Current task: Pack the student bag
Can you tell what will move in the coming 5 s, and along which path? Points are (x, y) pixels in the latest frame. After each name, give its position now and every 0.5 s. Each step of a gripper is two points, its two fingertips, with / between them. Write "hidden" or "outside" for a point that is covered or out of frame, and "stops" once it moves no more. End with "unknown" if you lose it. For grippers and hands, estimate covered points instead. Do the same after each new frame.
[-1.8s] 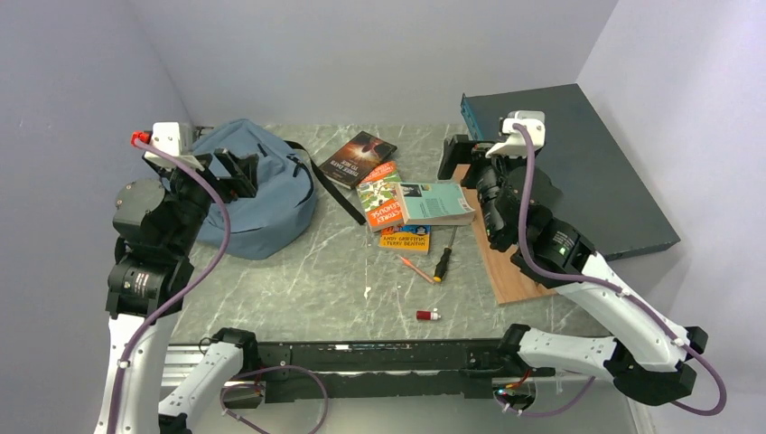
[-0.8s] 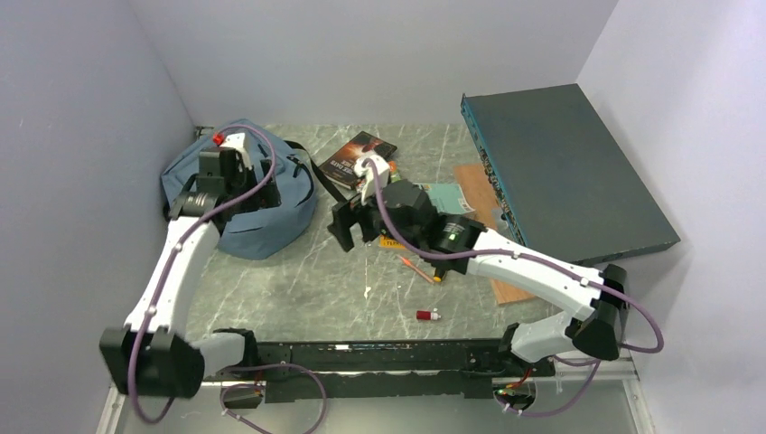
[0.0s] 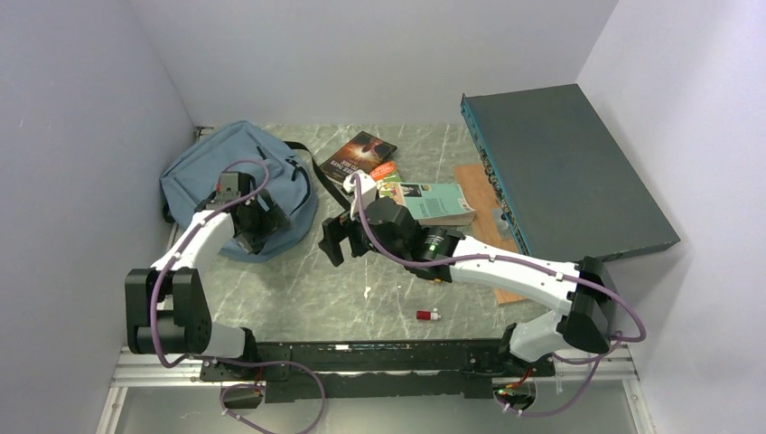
blue backpack: (242, 191) (245, 211) (248, 214) (253, 222) (265, 239) (273, 245) stops
robot's left gripper: (266, 246)/(290, 227) (275, 276)/(297, 256) (261, 252)/(290, 238) (260, 216)/(290, 207) (283, 210)/(307, 197) (285, 223)/(311, 211) (289, 227)/(304, 223) (291, 228)/(301, 224) (291, 228)/(305, 224) (283, 218)/(312, 209) (299, 216)/(299, 216)
robot's right gripper: (320, 243)/(351, 222) (308, 220)/(341, 209) (304, 220)/(332, 212) (301, 233)/(320, 227) (322, 255)/(323, 254) (332, 262)/(342, 256) (326, 223)/(338, 220) (318, 220)/(329, 219) (326, 218)/(326, 218) (326, 220)/(327, 220) (331, 226)/(332, 226)

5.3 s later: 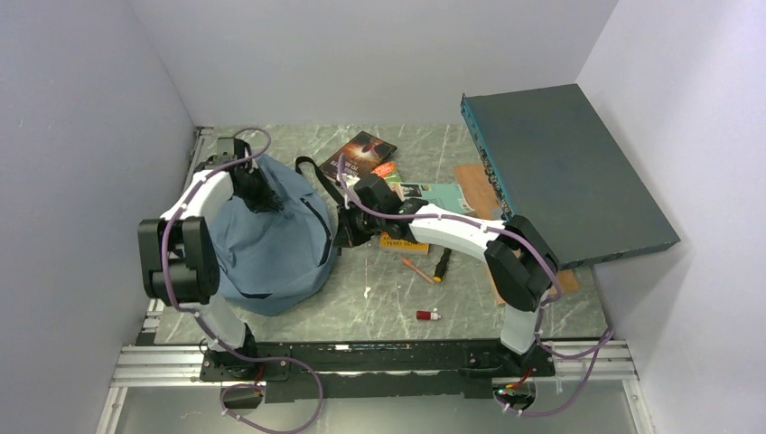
robot's left gripper: (281, 207)/(281, 207) (278, 200)/(278, 200) (264, 203)/(289, 187) (316, 232)/(337, 220) (316, 203)/(316, 203) (310, 200)/(310, 200) (314, 205)/(314, 205) (315, 206)/(315, 206) (299, 213)/(322, 210) (293, 245)/(316, 246) (304, 252)/(323, 253)
robot's right gripper: (336, 244)/(336, 244) (335, 247)/(336, 247) (329, 243)/(330, 243) (332, 243)/(332, 243) (336, 237)/(336, 236) (324, 263)/(328, 259) (329, 244)/(345, 238) (314, 234)/(324, 231) (312, 235)/(312, 235) (313, 230)/(313, 230) (312, 228)/(312, 229)

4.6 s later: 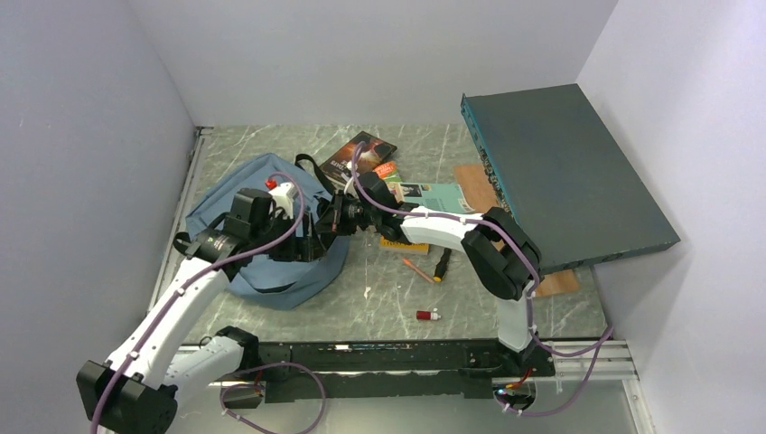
blue backpack: (268, 233) (268, 233) (268, 233) (279, 216) (279, 217) (279, 227) (280, 230) (280, 225) stops
robot's left gripper: (299, 251)/(325, 252) (304, 253)/(324, 253) (310, 256)/(310, 256) (291, 278)/(291, 278) (296, 267)/(296, 267) (305, 268)/(305, 268) (287, 278)/(287, 278) (256, 280)/(256, 280) (256, 285)/(256, 285) (245, 281)/(245, 281) (239, 281)/(239, 281)
robot's right gripper: (313, 230)/(313, 230) (312, 229)/(312, 229) (313, 228)/(313, 228) (320, 189)/(320, 189) (321, 219)/(342, 220) (308, 225)/(319, 232) (317, 228)/(318, 228) (316, 212)/(316, 212) (320, 201)/(321, 202) (313, 209)/(313, 209) (311, 213)/(311, 213)

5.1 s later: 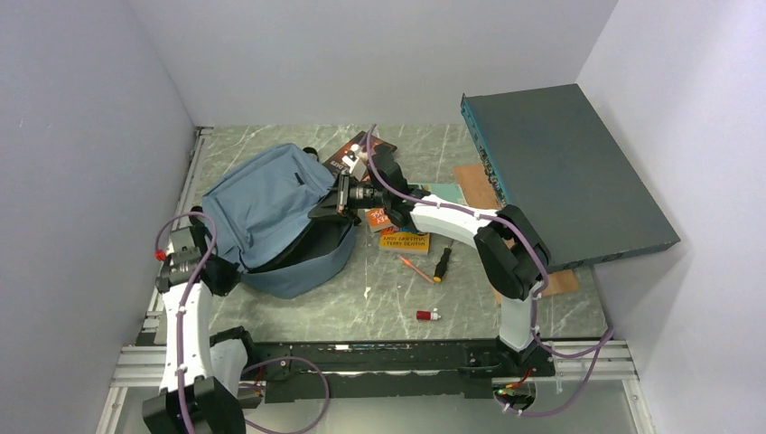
teal and yellow book: (434, 203) (434, 203) (434, 203) (434, 203) (434, 203) (429, 206) (409, 196) (368, 197) (345, 186) (330, 169) (321, 159)
robot's left gripper: (237, 279)/(237, 279) (224, 281)/(241, 256) (239, 237)/(266, 218) (267, 177)/(296, 170) (268, 195)/(298, 190) (272, 195)/(301, 190) (293, 196)/(316, 194) (294, 184)/(318, 192) (296, 193)/(320, 199) (283, 207)/(304, 195) (295, 192)/(305, 178)
robot's right gripper: (310, 214)/(310, 215) (300, 208)/(308, 210) (355, 236)/(382, 222) (396, 230)/(420, 212) (408, 217)/(417, 208) (416, 216)/(419, 212) (393, 180)/(400, 176) (367, 185)/(372, 182) (369, 188)/(371, 187) (360, 160)/(360, 163) (363, 138)/(361, 141)

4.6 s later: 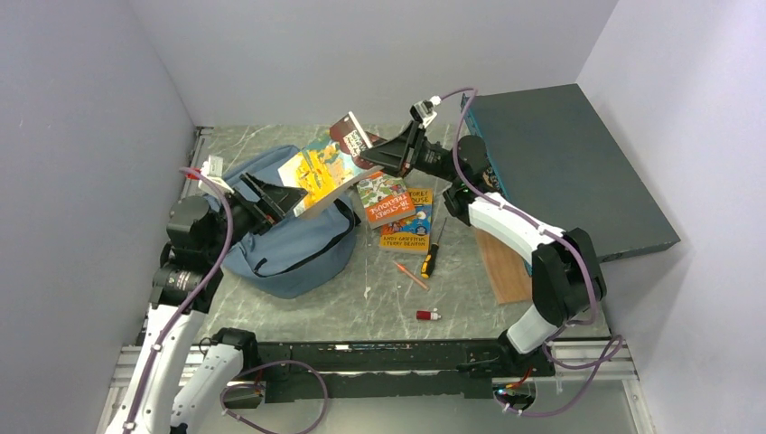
teal and yellow book: (326, 164) (319, 156) (314, 149) (328, 182) (344, 200) (360, 191) (377, 183) (394, 186) (396, 200) (391, 219) (351, 234)
robot's left gripper: (287, 203)/(305, 190) (295, 189)/(303, 175) (303, 172)/(302, 170) (316, 199)/(317, 201) (324, 235)/(325, 240) (322, 236)/(325, 243) (269, 223)/(301, 225) (295, 236)/(326, 244) (311, 236)/(338, 246) (315, 226)/(315, 226) (301, 194)/(301, 194)
robot's right gripper: (360, 153)/(360, 156) (363, 133)/(361, 135) (356, 140)/(353, 142) (357, 178)/(358, 174) (368, 220)/(370, 198) (363, 230)/(363, 226) (392, 188)/(398, 186) (403, 193)/(410, 192) (408, 206)/(415, 206) (401, 222)/(407, 221) (364, 233)/(368, 235)

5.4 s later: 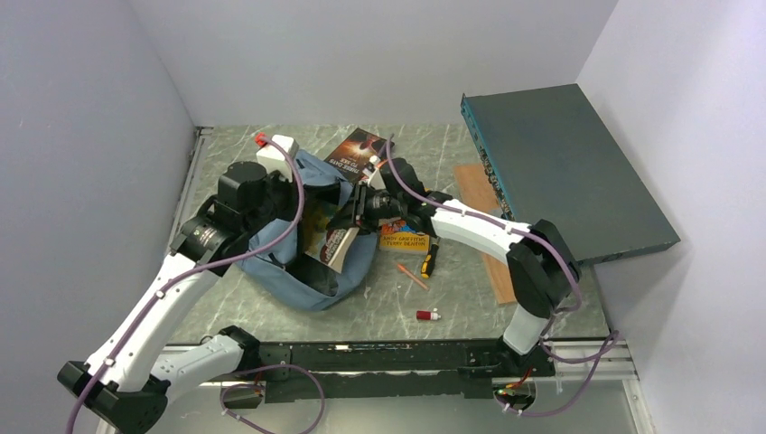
blue backpack: (298, 230) (299, 229) (298, 230) (297, 231) (296, 230) (291, 227) (291, 228) (291, 228) (290, 228) (287, 234) (284, 239)
teal and yellow book: (324, 231) (308, 223) (305, 226) (305, 230) (302, 223) hidden hidden (292, 218) (293, 218) (295, 221) (293, 224)
robot's left gripper: (306, 192)/(306, 192) (306, 203)/(306, 203) (300, 202)/(300, 202) (307, 203)/(307, 203) (311, 204)/(311, 204) (305, 205)/(305, 205) (304, 204)/(304, 204) (305, 205)/(305, 205) (302, 206)/(302, 206) (281, 229)/(281, 229) (288, 239)/(288, 239)
robot's right gripper: (329, 226)/(333, 230) (309, 212)/(313, 215) (306, 214)/(320, 218) (329, 227)/(332, 228) (310, 216)/(314, 218) (309, 213)/(327, 214) (346, 197)/(369, 194) (360, 139)/(390, 149) (351, 149)/(383, 152) (338, 188)/(363, 174) (341, 194)/(355, 170)

